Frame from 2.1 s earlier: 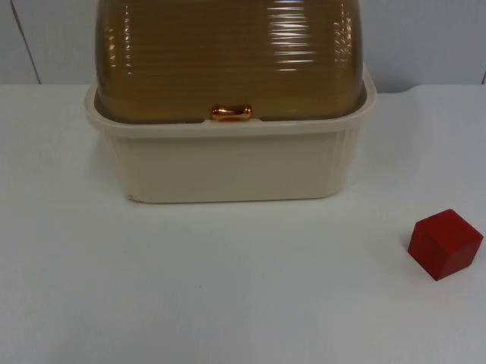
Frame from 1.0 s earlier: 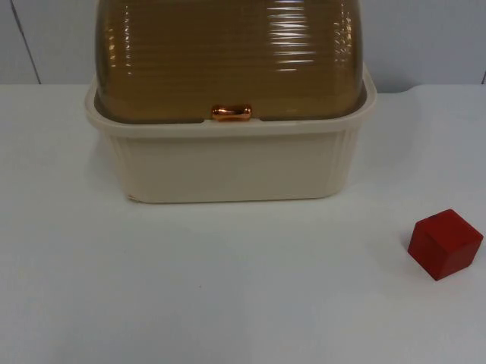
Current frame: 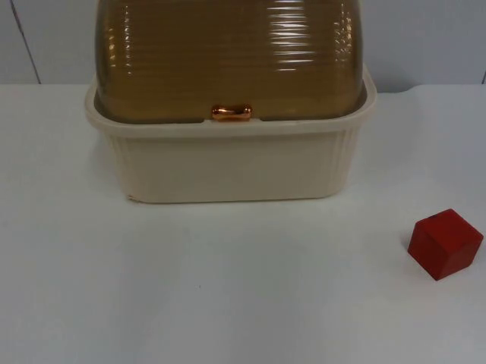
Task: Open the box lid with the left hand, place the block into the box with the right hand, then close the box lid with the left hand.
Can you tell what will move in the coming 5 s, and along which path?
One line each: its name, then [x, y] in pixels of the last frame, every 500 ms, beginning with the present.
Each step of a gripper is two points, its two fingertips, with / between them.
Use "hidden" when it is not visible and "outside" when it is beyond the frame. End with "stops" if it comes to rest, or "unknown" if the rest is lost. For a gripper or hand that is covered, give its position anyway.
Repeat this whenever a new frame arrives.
left gripper: outside outside outside outside outside [238, 138]/[225, 80] [261, 133]/[240, 83] [252, 122]/[242, 99] [253, 133]/[246, 113] [253, 119]/[246, 100] [240, 123]/[232, 104]

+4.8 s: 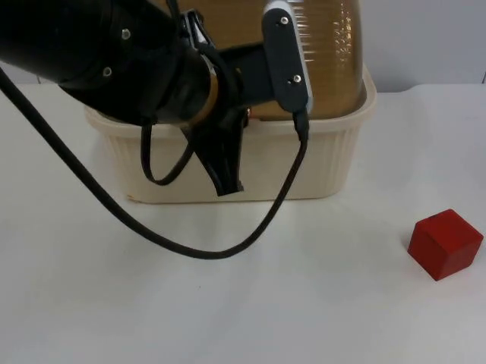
amber translucent box lid: [229, 55] [229, 55] [229, 53] [231, 52] [232, 52] [232, 52] [232, 51] [232, 50] [232, 49] [231, 45] [231, 31]
left gripper: [240, 121]/[232, 102] [240, 126]/[232, 106] [232, 122]/[224, 103] [220, 117]/[213, 97] [222, 112]/[213, 92] [255, 115]/[245, 94] [260, 109]/[251, 89] [254, 111]/[246, 93] [248, 113]/[242, 96] [241, 110]/[236, 94] [233, 85]/[227, 68]

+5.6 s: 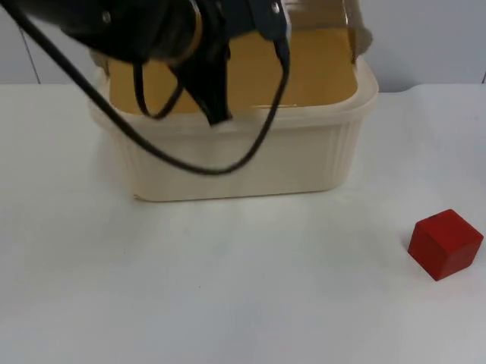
left gripper: [223, 55]/[217, 38] [213, 18]/[206, 11] outside outside outside outside outside outside outside outside outside

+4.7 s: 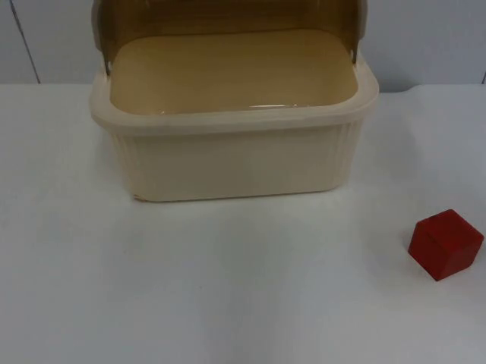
red cube block: [445, 244] [445, 244] [445, 244] [448, 238] [461, 215] hidden [313, 38] [286, 50] hidden hidden hidden
right gripper: outside [429, 215]/[442, 171] [410, 251]/[418, 218] [424, 242]/[437, 212] [440, 221]/[453, 184] outside [296, 58]/[319, 21] [267, 69]/[286, 36] [246, 68]/[261, 35] [245, 52]/[257, 17] [277, 30]/[287, 3]

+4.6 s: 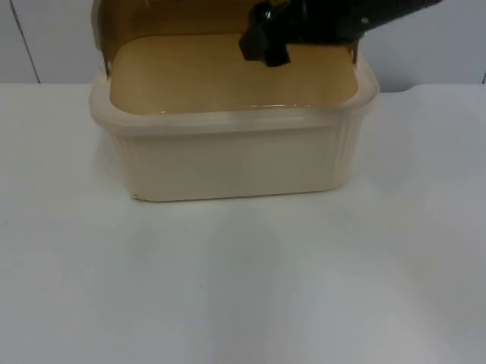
right gripper: [245, 49]/[257, 14] [285, 25]/[295, 0] outside outside outside outside outside outside outside outside outside

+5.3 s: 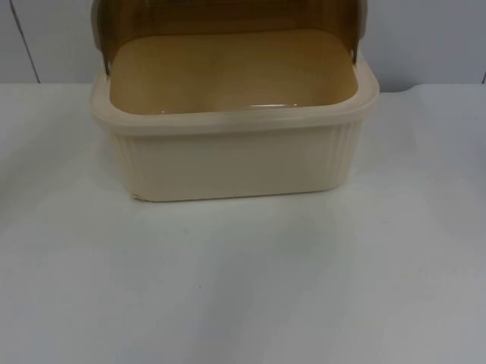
amber translucent box lid: [229, 14] [229, 14] [230, 8] [232, 43] [232, 51] stops
left gripper: outside outside [241, 4]/[237, 0] [250, 71]/[246, 56] outside outside outside outside outside outside outside

